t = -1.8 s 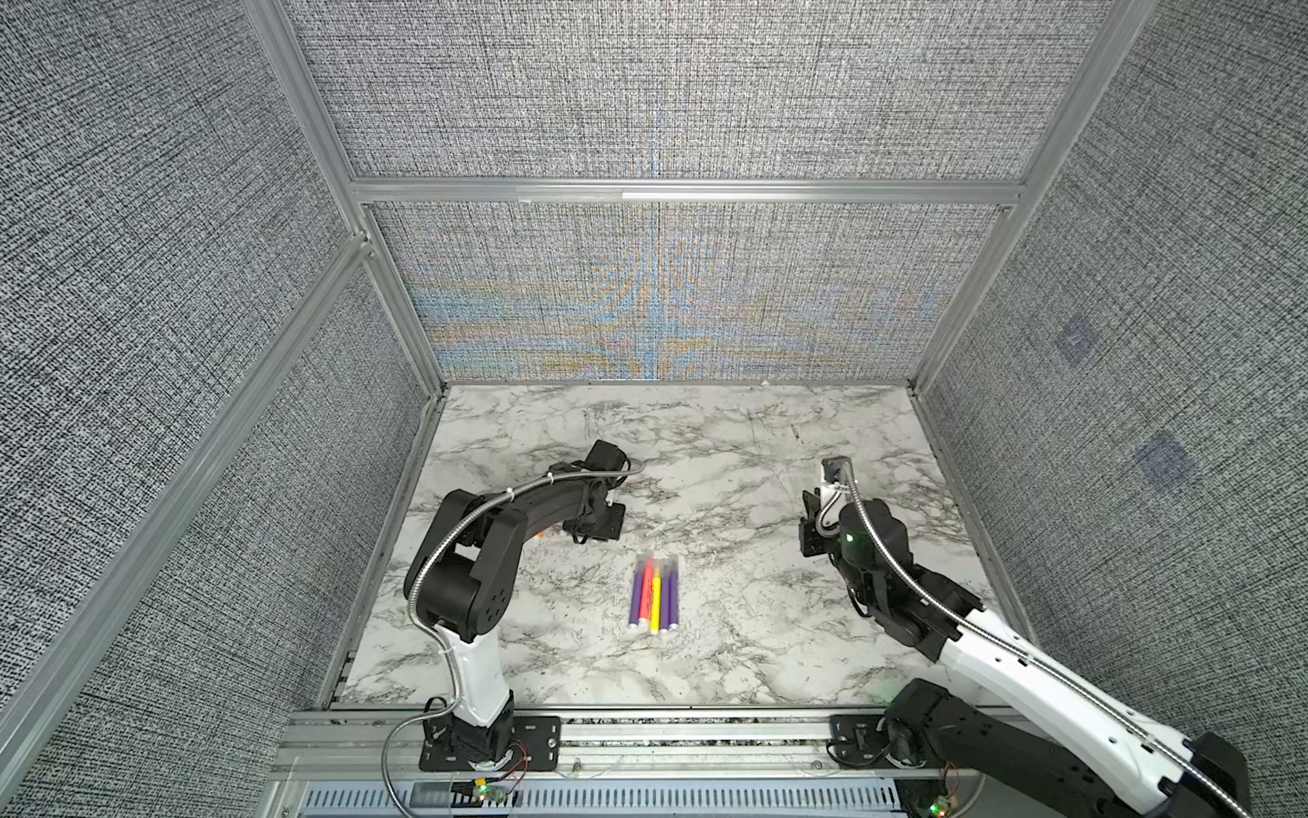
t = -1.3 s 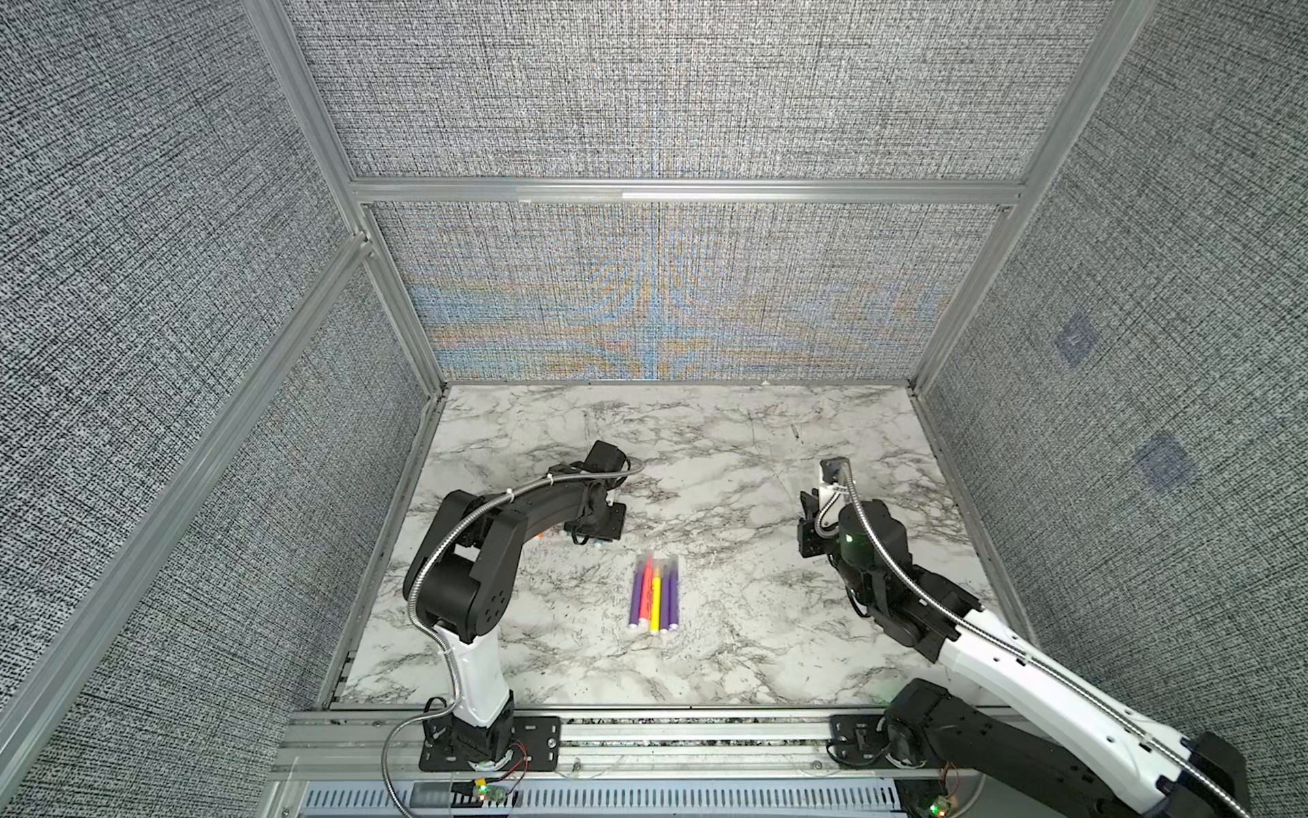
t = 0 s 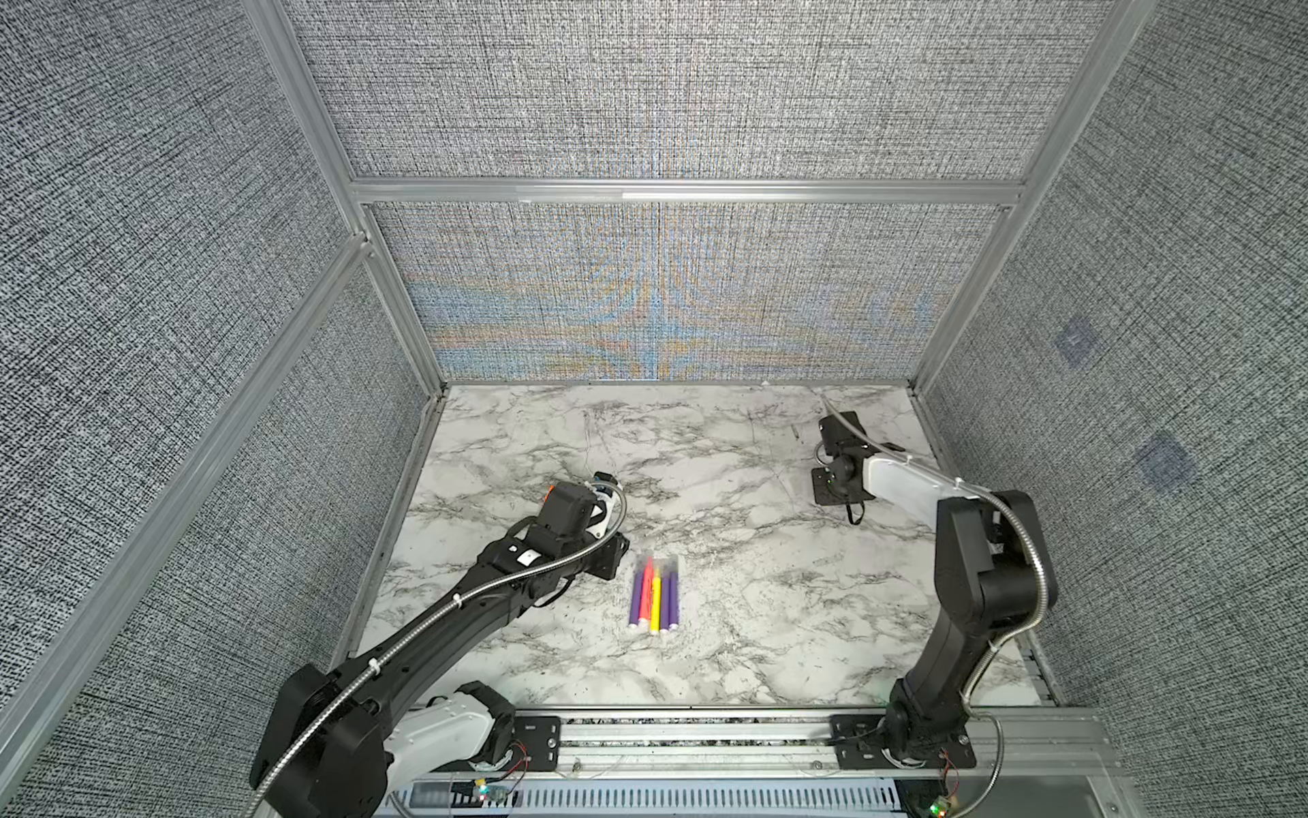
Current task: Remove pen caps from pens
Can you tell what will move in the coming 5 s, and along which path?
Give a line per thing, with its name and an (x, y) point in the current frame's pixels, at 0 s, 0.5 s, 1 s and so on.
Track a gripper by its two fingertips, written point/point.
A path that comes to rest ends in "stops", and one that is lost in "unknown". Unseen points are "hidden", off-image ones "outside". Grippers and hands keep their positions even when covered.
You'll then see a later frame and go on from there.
left gripper: (599, 544)/(625, 548) (606, 554)/(631, 558) (613, 574)/(635, 578) (623, 591)/(643, 595) (626, 595)/(644, 599) (624, 595)/(638, 599) (621, 595)/(632, 599) (634, 583)/(644, 589) stops
right gripper: (815, 481)/(832, 479) (817, 483)/(835, 481) (816, 481)/(835, 479) (814, 479)/(833, 475) (812, 481)/(831, 475) (810, 485)/(829, 477) (807, 489)/(828, 479) (723, 554)/(734, 536) (689, 556)/(697, 539) (655, 557)/(661, 543) (627, 556)/(631, 544)

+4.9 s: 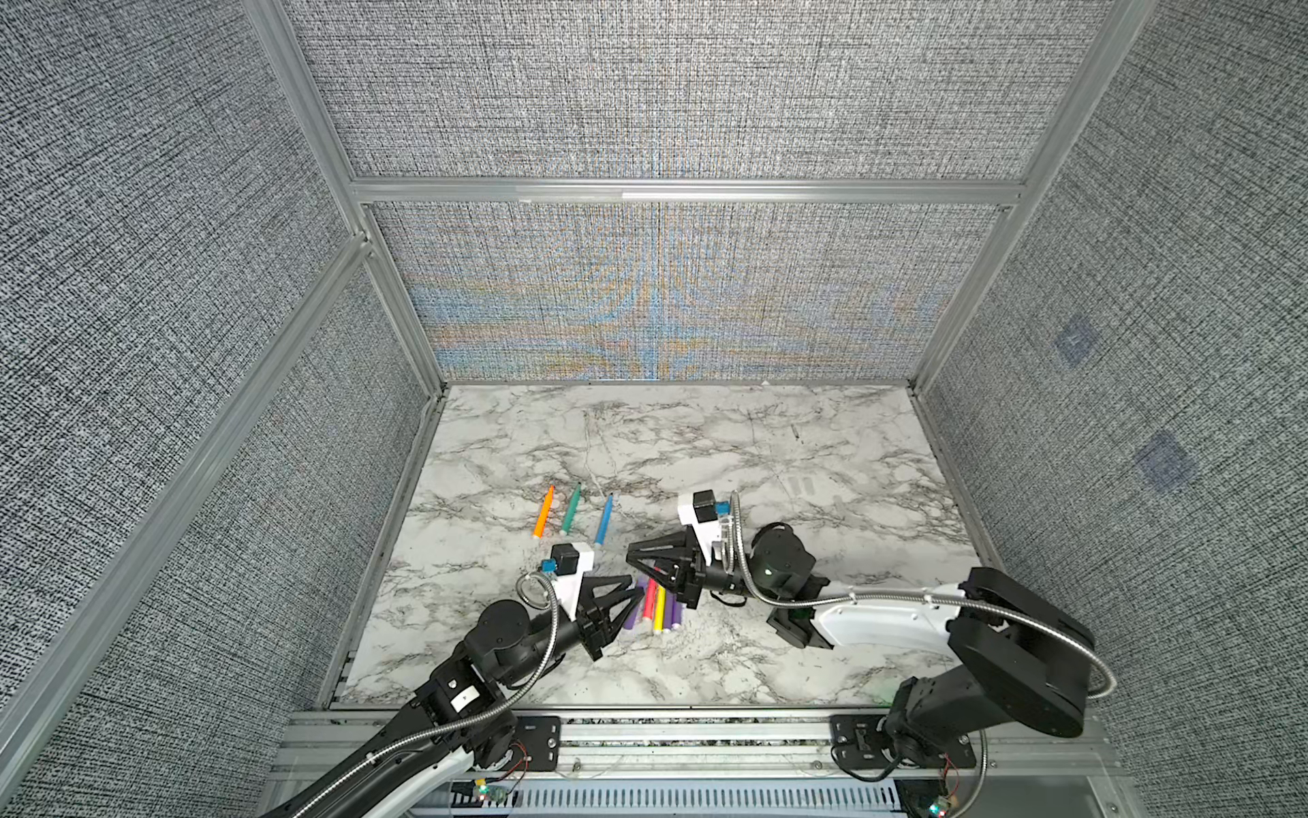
purple pen: (636, 599) (638, 593) (640, 585) (640, 575) (597, 528) hidden hidden hidden hidden (589, 517) (589, 517)
clear cap of purple pen: (644, 566) (642, 558) (644, 530) (650, 474) (715, 456) hidden hidden hidden hidden hidden hidden
left gripper: (632, 583)/(644, 593) (639, 589)/(653, 598) (644, 592)/(657, 599) (644, 591)/(656, 595) (591, 537)/(605, 541) (585, 513)/(597, 515) (586, 521)/(596, 523) (582, 519)/(595, 521) (579, 516)/(596, 518) stops
right gripper: (627, 558)/(632, 546) (626, 548)/(630, 537) (631, 523)/(635, 511) (644, 474)/(650, 460) (726, 467)/(737, 453) (785, 513)/(793, 489) (787, 513)/(794, 489) (785, 513)/(791, 491) (783, 507)/(791, 491) (782, 495)/(792, 487) (784, 480)/(796, 475)

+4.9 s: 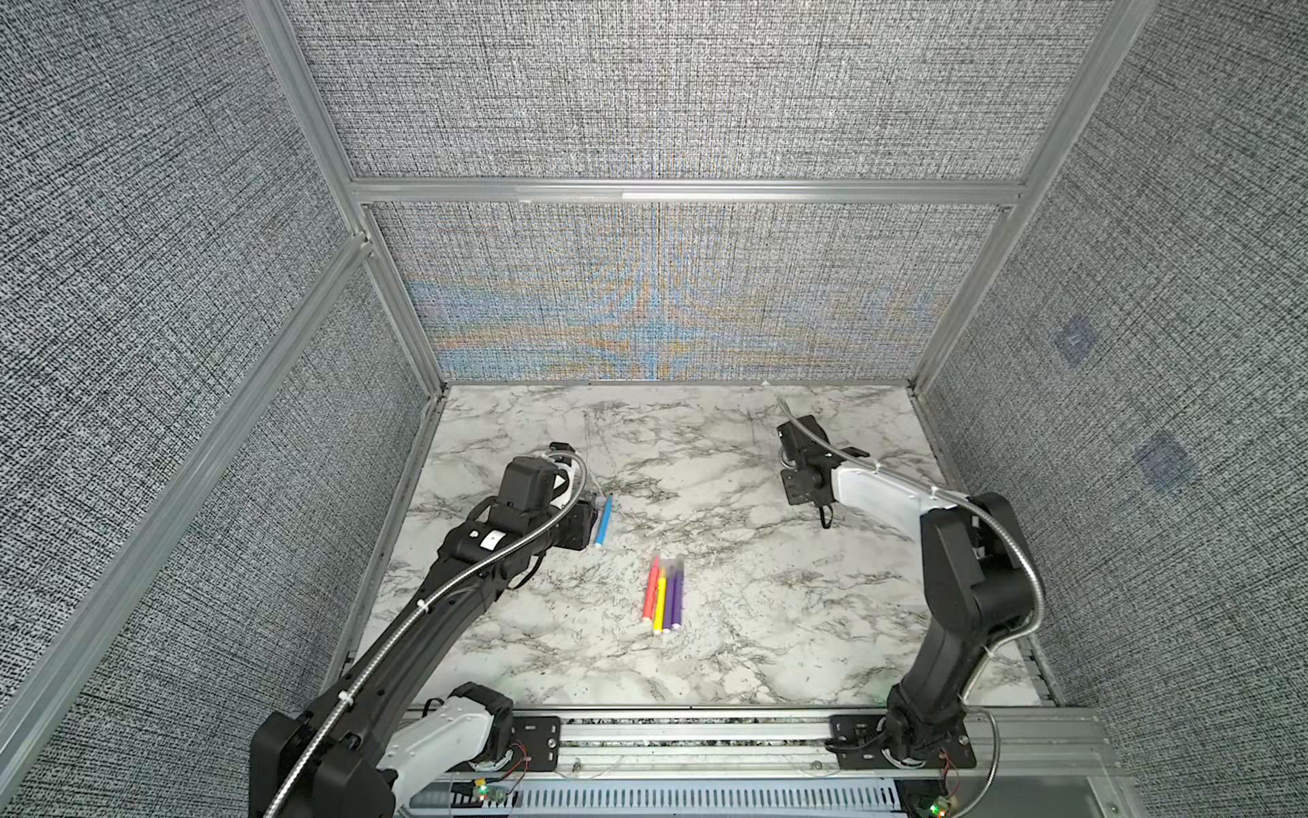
left gripper: (570, 507)/(597, 511) (587, 520)/(614, 525) (603, 534)/(632, 538) (616, 558)/(642, 562) (638, 583)/(660, 587) (642, 587)/(660, 591) (642, 587)/(656, 591) (642, 589)/(654, 591) stops
right gripper: (785, 479)/(797, 474) (779, 485)/(794, 480) (773, 491)/(791, 485) (752, 508)/(770, 498) (754, 517)/(773, 507) (754, 515)/(773, 505) (750, 517)/(768, 507) (750, 517)/(768, 507) (751, 517)/(769, 506) (750, 527)/(770, 516) (721, 548)/(740, 533)

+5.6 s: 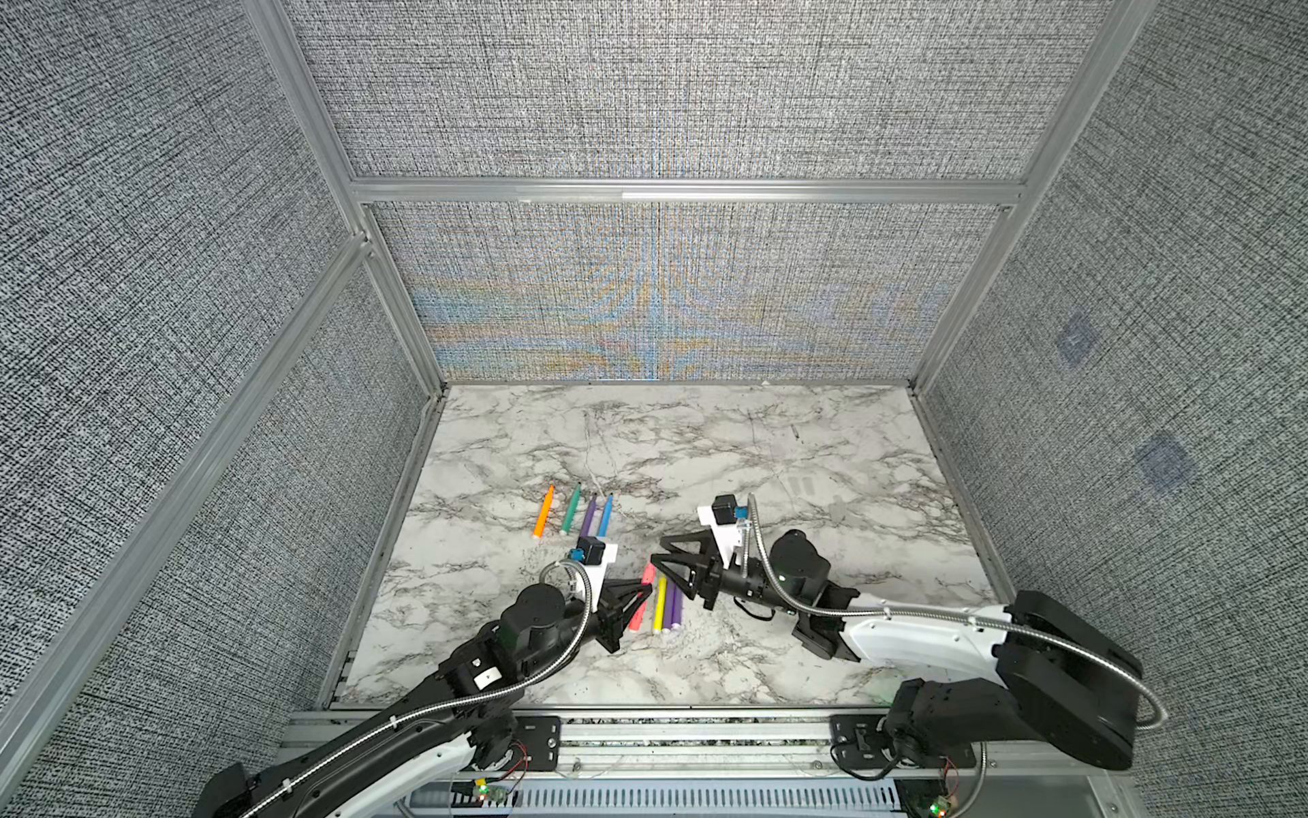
pink pen: (642, 599) (640, 593) (632, 593) (625, 593) (623, 592) (635, 584) (631, 564) (623, 543) (625, 525) stops
clear cap of pink pen: (652, 566) (642, 561) (633, 561) (625, 562) (623, 559) (635, 547) (686, 500) hidden hidden hidden hidden
left gripper: (640, 583)/(652, 589) (636, 583)/(648, 589) (629, 582)/(653, 596) (623, 580)/(656, 599) (626, 577)/(652, 590) (640, 576)/(661, 585) (636, 567)/(650, 572) (621, 549)/(635, 552) (621, 527)/(634, 529) (616, 523)/(628, 525) (613, 520)/(629, 522)
right gripper: (650, 558)/(660, 538) (629, 558)/(633, 545) (620, 559)/(623, 548) (612, 560)/(614, 550) (611, 557)/(614, 546) (624, 547)/(629, 534) (680, 502)/(690, 487) (748, 477)/(761, 464) (802, 482)/(816, 476) (798, 485)/(813, 479) (798, 494)/(810, 479)

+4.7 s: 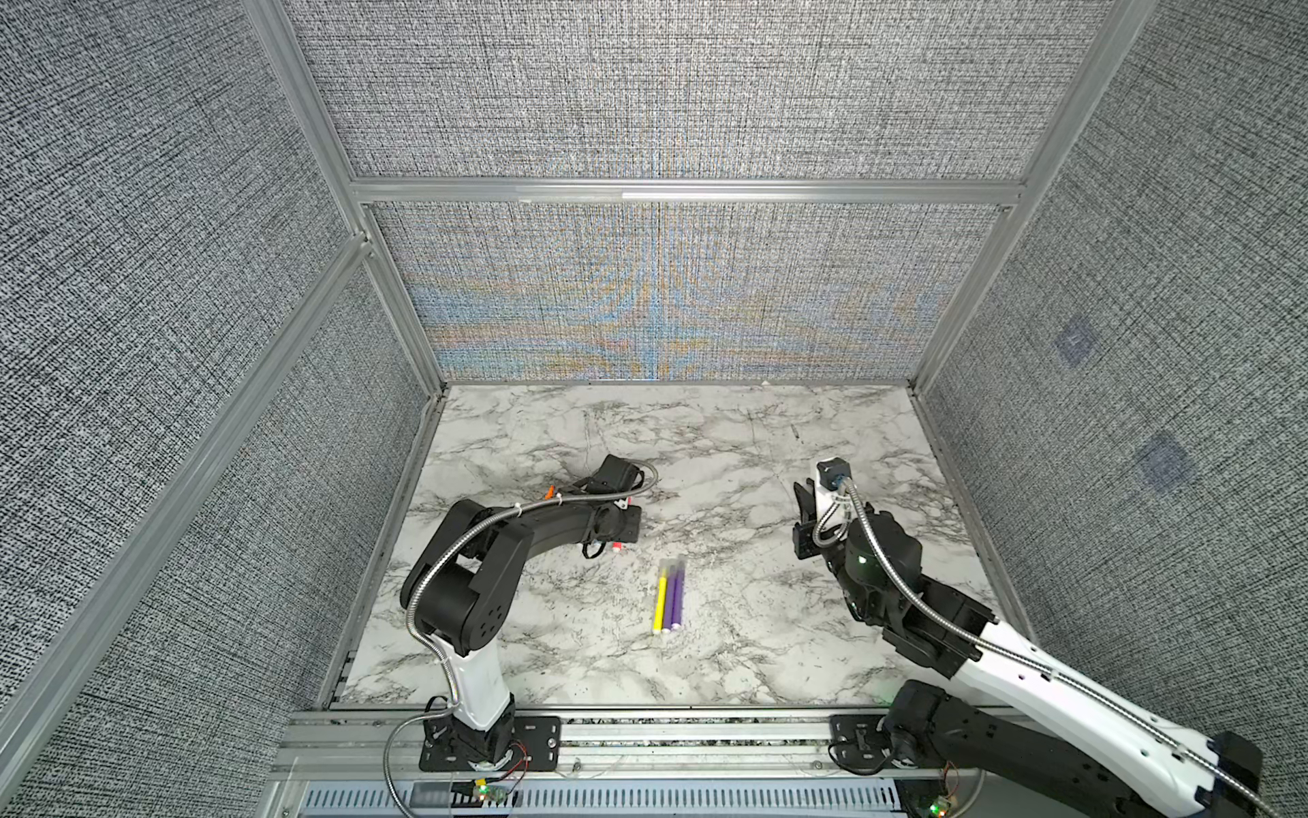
left gripper: (615, 521)/(627, 524) (611, 519)/(630, 521) (603, 505)/(627, 509) (605, 520)/(640, 527) (595, 513)/(643, 526) (575, 495)/(623, 534) (598, 515)/(637, 534) (625, 578)/(649, 583) (639, 594)/(659, 598) (648, 600)/(665, 604) (653, 601)/(665, 604)
right gripper: (795, 487)/(809, 481) (801, 501)/(811, 479) (820, 438)/(832, 434) (811, 463)/(830, 461) (808, 466)/(830, 464) (804, 458)/(826, 454) (803, 466)/(826, 457) (823, 488)/(850, 480) (792, 537)/(814, 521) (778, 543)/(798, 526) (780, 541)/(800, 524)

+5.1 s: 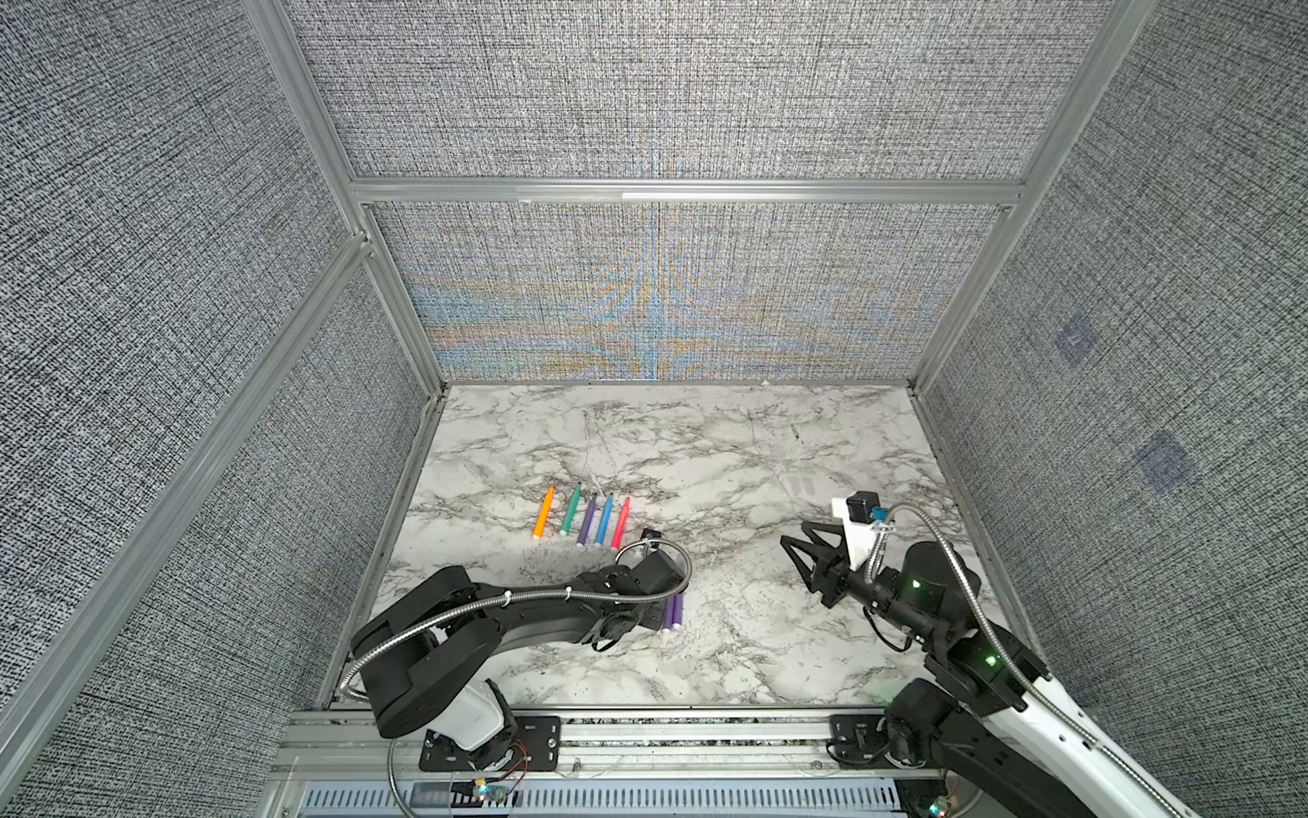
yellow pen: hidden hidden (654, 593) (652, 600) (651, 601) (650, 601) (662, 582) (654, 601) hidden (636, 537) (638, 540)
clear cap of yellow pen: hidden hidden (664, 556) (662, 565) (658, 566) (654, 566) (659, 526) (732, 452) hidden hidden hidden
left gripper: (654, 601)/(664, 603) (646, 605)/(656, 607) (648, 593)/(658, 597) (646, 598)/(658, 604) (645, 600)/(657, 606) (644, 601)/(656, 607) (656, 582)/(668, 589) (645, 589)/(658, 595) (635, 548)/(647, 550) stops
right gripper: (781, 540)/(801, 524) (781, 540)/(803, 521) (730, 564)/(746, 544) (670, 564)/(685, 540) (652, 563)/(662, 546) (640, 562)/(646, 552) (652, 527)/(658, 516) (737, 457)/(746, 444) (777, 473)/(791, 463) (787, 487)/(798, 471) (789, 476)/(799, 468)

